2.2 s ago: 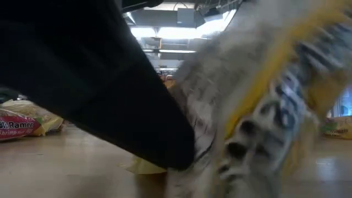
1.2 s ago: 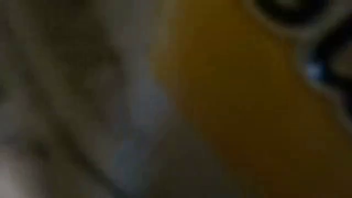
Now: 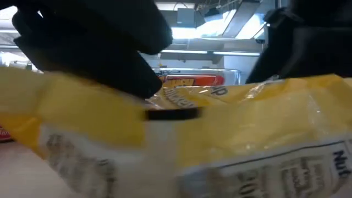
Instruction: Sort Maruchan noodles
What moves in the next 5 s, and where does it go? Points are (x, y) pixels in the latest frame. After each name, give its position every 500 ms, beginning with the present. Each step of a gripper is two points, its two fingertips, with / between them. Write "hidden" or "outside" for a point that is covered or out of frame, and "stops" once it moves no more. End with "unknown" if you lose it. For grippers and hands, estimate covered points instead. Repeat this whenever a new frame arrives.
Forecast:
yellow creamy chicken ramen packet: (187, 140) (184, 140) (184, 140) (212, 133) (227, 133) (227, 136) (238, 142) (246, 141) (250, 127) (258, 69) (281, 19)
robot's left gripper: (159, 90)/(166, 53) (132, 71)/(128, 27) (68, 130)/(57, 121) (129, 84)/(118, 30) (127, 77)/(116, 34) (146, 176)/(153, 182) (152, 177)/(162, 183) (178, 165)/(193, 166) (183, 160)/(199, 160) (159, 131)/(165, 122) (163, 129)/(170, 120)
robot's right gripper: (263, 91)/(252, 77) outside/(307, 63) (338, 120)/(285, 132) (301, 87)/(280, 97) (264, 49)/(258, 95) (248, 94)/(252, 134) (238, 39)/(242, 110) (198, 66)/(212, 131) (196, 80)/(201, 113) (218, 23)/(213, 49) outside

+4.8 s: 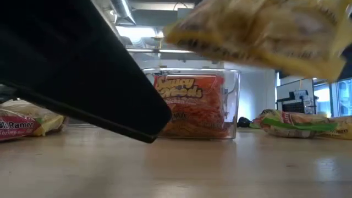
yellow creamy chicken ramen packet: (264, 28) (308, 6) hidden hidden hidden hidden hidden hidden hidden hidden hidden
robot's left gripper: (159, 132)/(165, 124) (165, 130)/(173, 121) (175, 129)/(187, 119) (184, 128)/(199, 118) (187, 128)/(203, 118) (188, 128)/(203, 118) (188, 128)/(204, 118) (188, 128)/(204, 118) (194, 125)/(211, 114) (149, 53)/(153, 35) (47, 59)/(54, 61)
robot's right gripper: outside/(240, 3) outside outside outside outside outside outside outside outside outside outside/(333, 29)

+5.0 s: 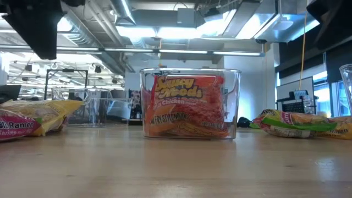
yellow creamy chicken ramen packet: (34, 117) (51, 123) (69, 129) (88, 136) (113, 144) (127, 137) (140, 131) (153, 131) (151, 131) (130, 114) (181, 78)
robot's left gripper: (47, 59)/(54, 61) (36, 112)/(42, 117) (83, 119)/(87, 116) (121, 129)/(126, 115) (212, 38)/(218, 5) (88, 84)/(75, 67) (94, 134)/(84, 133) (104, 134)/(95, 133) (120, 116)/(112, 110) (85, 101)/(56, 81) outside
robot's right gripper: outside/(333, 29) outside/(331, 51) outside/(320, 47) outside/(323, 38) outside/(298, 36) (225, 62)/(233, 108) (179, 86)/(199, 130) (163, 65)/(184, 114) (125, 77)/(154, 131) (120, 71)/(130, 94) (171, 40)/(171, 60)

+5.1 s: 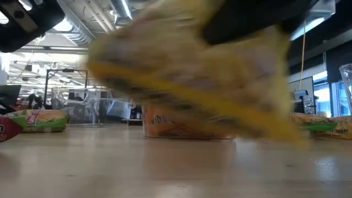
yellow creamy chicken ramen packet: (201, 69) (292, 12) hidden hidden hidden hidden hidden hidden hidden hidden hidden
robot's left gripper: outside (102, 17)/outside (136, 29)/outside (165, 27)/outside (169, 29)/outside (169, 29)/outside (170, 29)/outside (186, 38)/(194, 12) (160, 29)/(164, 19) (173, 59)/(177, 58) (190, 74)/(193, 71)
robot's right gripper: (203, 20)/(198, 40) outside outside outside outside outside outside (342, 11)/(328, 25) (262, 44)/(261, 47) (247, 67)/(246, 63) (267, 90)/(266, 90)

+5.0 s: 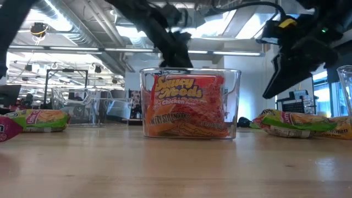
yellow creamy chicken ramen packet: hidden hidden hidden hidden (146, 120) (146, 120) (144, 121) (132, 121) (109, 122) (82, 125) (81, 128)
robot's left gripper: (190, 74)/(193, 71) (195, 107)/(198, 105) (177, 118)/(180, 117) (142, 119)/(145, 119) (140, 101)/(142, 102) (142, 109)/(143, 109) (136, 116)/(136, 117) (121, 116)/(123, 117) (101, 115)/(102, 116) (73, 115)/(71, 117) (86, 117)/(80, 118)
robot's right gripper: (267, 90)/(266, 90) (264, 94)/(264, 94) (260, 91)/(260, 91) (260, 90)/(260, 91) (258, 89)/(258, 89) (262, 97)/(262, 98) (258, 99)/(258, 99) (255, 97)/(255, 97) (256, 97)/(255, 97) (261, 101)/(261, 101) (262, 58)/(260, 61)

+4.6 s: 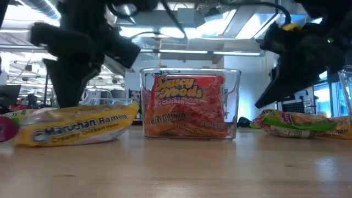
yellow creamy chicken ramen packet: (76, 125) (83, 129) (89, 132) (96, 135) (143, 128) (154, 129) (157, 129) (173, 95) hidden hidden hidden
robot's left gripper: (69, 116)/(66, 118) (100, 113)/(92, 112) (162, 60)/(161, 55) (63, 92)/(49, 88) (98, 139)/(88, 144) (121, 131)/(114, 135) (124, 120)/(118, 122) (82, 18)/(66, 2) outside outside outside
robot's right gripper: (260, 98)/(259, 99) (266, 39)/(264, 42) outside (205, 51)/(216, 92) (187, 65)/(205, 113) (169, 69)/(188, 119) (174, 84)/(183, 109) (194, 65)/(195, 78) outside outside outside

